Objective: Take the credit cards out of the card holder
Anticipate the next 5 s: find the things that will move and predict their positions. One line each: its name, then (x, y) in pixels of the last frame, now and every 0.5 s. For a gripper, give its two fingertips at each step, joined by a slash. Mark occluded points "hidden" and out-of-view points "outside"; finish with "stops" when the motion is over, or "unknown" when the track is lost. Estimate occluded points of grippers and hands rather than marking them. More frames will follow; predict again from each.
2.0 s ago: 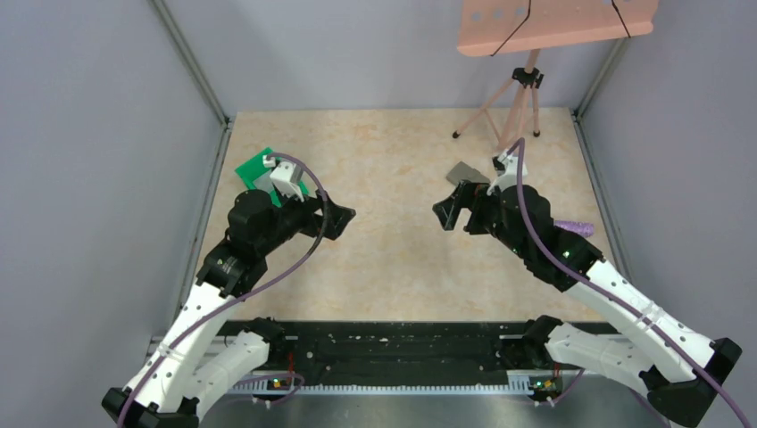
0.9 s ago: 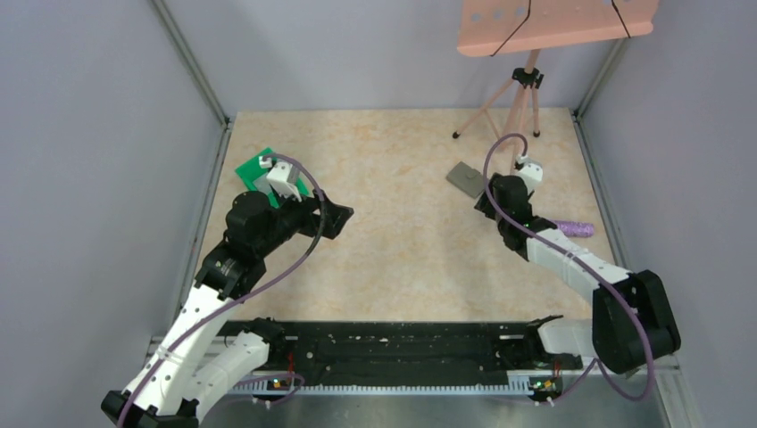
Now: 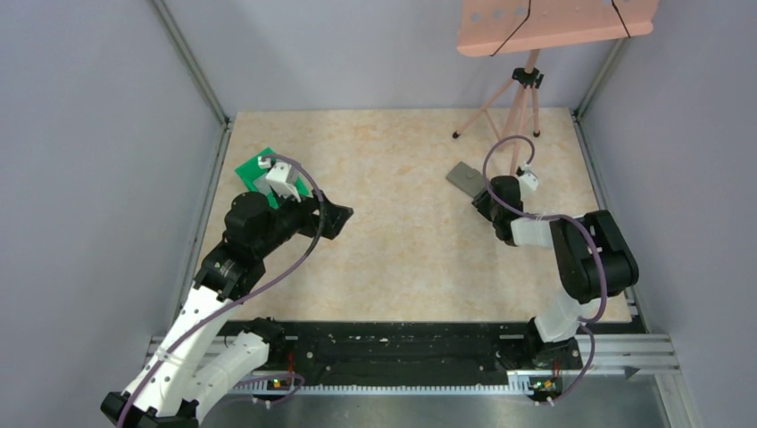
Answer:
grey card holder: (467, 179) (467, 179) (466, 177) (454, 196) (426, 238) (410, 266) stops
robot's left gripper: (322, 202)/(350, 209) (322, 202)/(350, 209) (322, 202)/(350, 208) (320, 204)/(349, 209) (322, 210)/(351, 213) (326, 231)/(353, 230) (307, 229)/(337, 231) (284, 225)/(317, 224) (282, 225)/(316, 224) (284, 225)/(318, 225) (307, 242)/(334, 239)
robot's right gripper: (477, 197)/(483, 203) (475, 193)/(479, 197) (475, 193)/(475, 193) (468, 210)/(468, 210) (434, 258)/(434, 258) (423, 277)/(430, 278) (413, 256)/(430, 250) (407, 264)/(420, 253) (405, 262)/(411, 255) (407, 259)/(414, 252) (407, 255)/(407, 255)

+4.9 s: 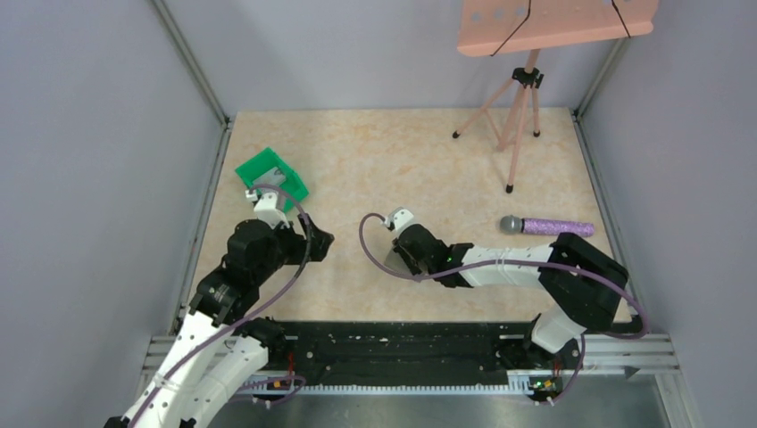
grey card holder: (406, 264) (397, 270) (387, 276) (387, 276) (388, 275) (387, 275) (386, 280) stops
robot's left gripper: (303, 238)/(331, 236) (331, 268)/(353, 261) (352, 274)/(367, 267) (361, 277)/(378, 270) (363, 275)/(381, 268) (366, 274)/(379, 270) (361, 276)/(363, 275) stops
robot's right gripper: (407, 256)/(409, 255) (397, 263)/(397, 263) (400, 270)/(400, 270) (399, 265)/(399, 265) (399, 265)/(399, 265) (404, 265)/(404, 265) (427, 271)/(429, 271) (417, 262)/(428, 261) (400, 271)/(412, 271) (397, 279)/(407, 280) (389, 279)/(398, 280)

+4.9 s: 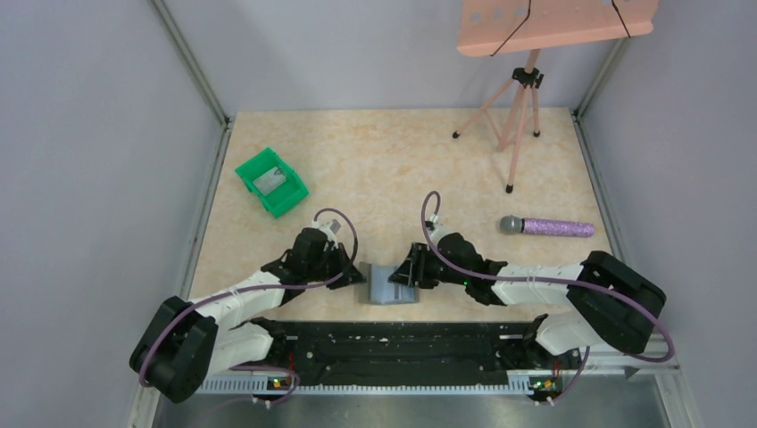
robot's left gripper: (365, 280)/(365, 279) (365, 280)/(365, 280) (366, 280)/(366, 280) (362, 280)/(368, 278) (358, 278)/(372, 272) (358, 280)/(372, 275) (359, 279)/(374, 274) (360, 274)/(377, 268) (371, 273)/(373, 272) stops
robot's right gripper: (389, 279)/(398, 280) (384, 284)/(393, 284) (369, 285)/(375, 284) (376, 287)/(379, 287) (375, 291)/(382, 290) (376, 286)/(384, 284) (378, 285)/(384, 284) (372, 291)/(378, 289) (375, 292)/(382, 289) (398, 275)/(408, 273) (402, 278)/(412, 277)

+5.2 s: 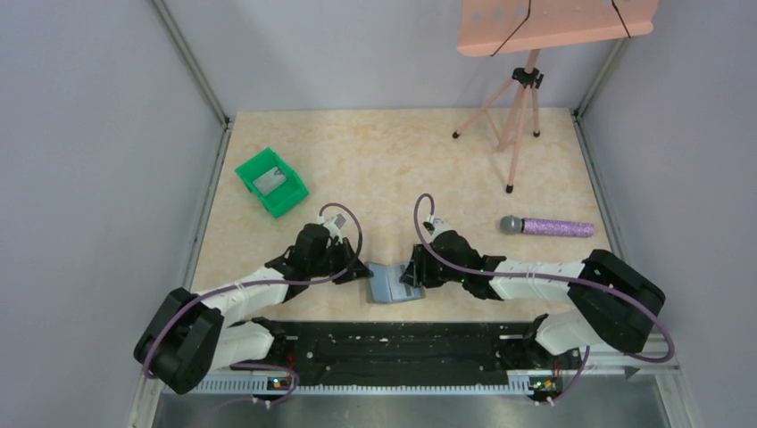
robot's right gripper: (401, 279)/(411, 278) (400, 279)/(409, 278) (394, 280)/(403, 279) (389, 278)/(397, 278) (378, 287)/(385, 286) (379, 288)/(386, 286) (387, 281)/(392, 280) (392, 284)/(394, 284) (390, 288)/(392, 288) stops

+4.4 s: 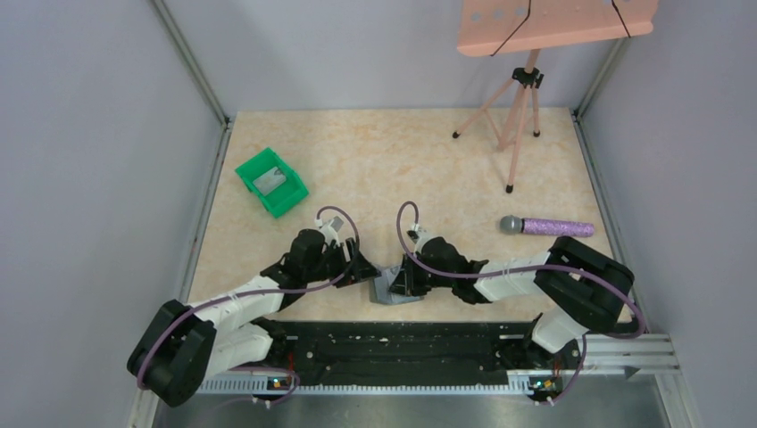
robot's right gripper: (388, 290)/(390, 290) (386, 289)/(388, 289) (391, 287)/(395, 286) (391, 285)/(395, 285) (394, 286)/(398, 286) (394, 283)/(400, 282) stops

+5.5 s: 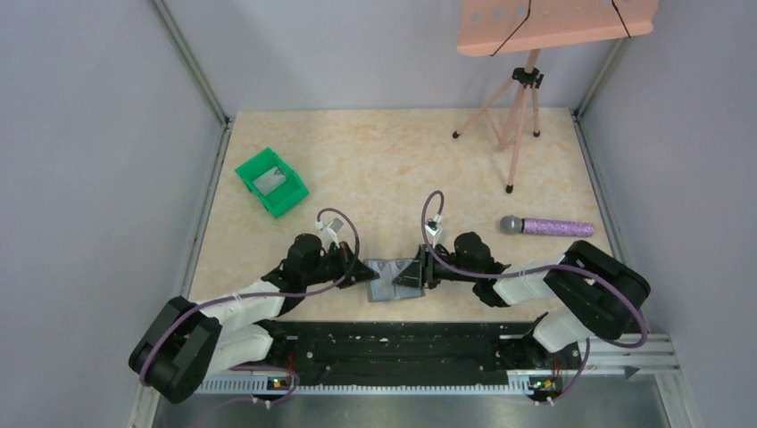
pale credit card: hidden hidden hidden hidden hidden (403, 274) (408, 273) (416, 269) (416, 264) (421, 245) (446, 221)
robot's left gripper: (378, 275)/(378, 275) (380, 273)/(380, 273) (380, 272)/(380, 272) (382, 271)/(382, 271) (382, 272)/(382, 272) (383, 272)/(383, 272) (384, 271)/(384, 271) (379, 269)/(387, 265) (364, 237)/(377, 235) (376, 252)/(384, 249) (401, 241)/(407, 239)
robot's right gripper: (393, 281)/(397, 280) (390, 281)/(394, 280) (392, 278)/(396, 276) (391, 276)/(395, 275) (396, 277)/(396, 277) (404, 276)/(404, 276) (415, 273)/(415, 273) (424, 271)/(424, 271) (422, 269)/(422, 269) (428, 248)/(428, 248) (452, 227)/(452, 227)

